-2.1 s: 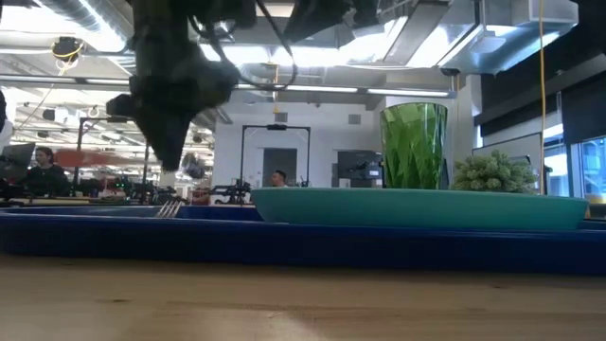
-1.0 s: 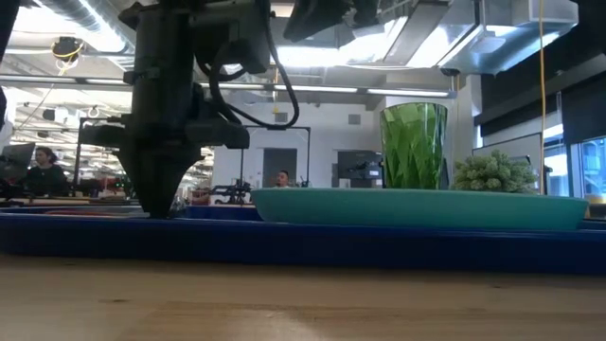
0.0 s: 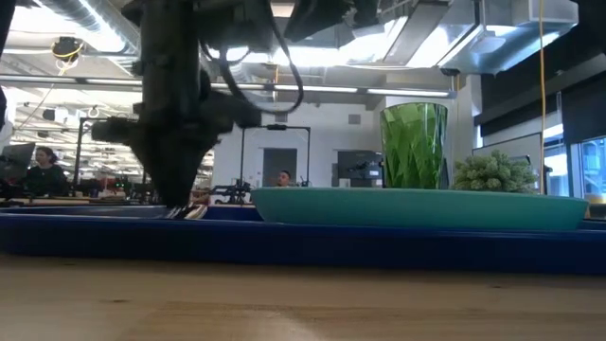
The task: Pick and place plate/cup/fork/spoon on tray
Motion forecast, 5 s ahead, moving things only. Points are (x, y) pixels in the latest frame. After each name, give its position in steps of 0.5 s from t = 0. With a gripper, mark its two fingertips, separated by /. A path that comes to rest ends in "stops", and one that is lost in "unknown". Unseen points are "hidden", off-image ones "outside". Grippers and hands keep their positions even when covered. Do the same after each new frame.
teal plate: (419, 208) (419, 208) (419, 208) (419, 208) (419, 208) (419, 208) (369, 208) (332, 208) (327, 207) stops
robot's left gripper: (171, 210)/(179, 210) (196, 126)/(201, 123) (205, 103)/(205, 103) (205, 101)/(205, 101) (204, 100)/(204, 100) (203, 100)/(203, 100) (204, 100)/(204, 100) (202, 100)/(202, 100) (98, 147)/(98, 147) (101, 204)/(101, 204) (100, 218)/(100, 218)
robot's right gripper: (292, 40)/(286, 38) (311, 6)/(310, 6) (393, 14)/(393, 14) (507, 91)/(507, 91) (577, 179)/(577, 179) (570, 197)/(570, 198) (529, 216)/(529, 216) (485, 209)/(485, 209) (548, 193)/(548, 193) (527, 225)/(526, 225) (510, 239)/(510, 239)

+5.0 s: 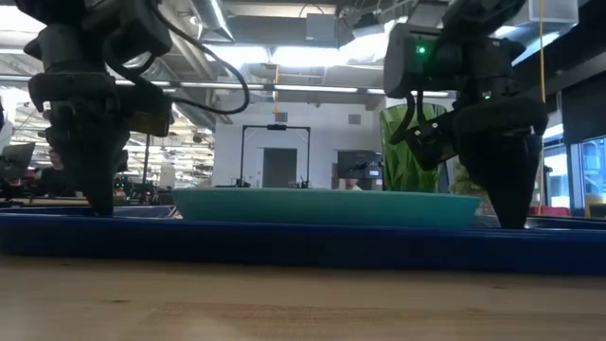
teal plate: (327, 207) (310, 207) stops
green faceted cup: (414, 158) (400, 161) stops
robot's left gripper: (100, 218)/(100, 218) (101, 222)/(101, 222) (136, 127)/(136, 127) outside outside outside (115, 2)/(115, 2) (158, 42)/(158, 42) (168, 80)/(168, 80) stops
robot's right gripper: (510, 239)/(510, 239) (490, 235)/(490, 235) (440, 107)/(440, 107) outside outside outside outside outside outside (511, 36)/(511, 36) (496, 73)/(496, 73)

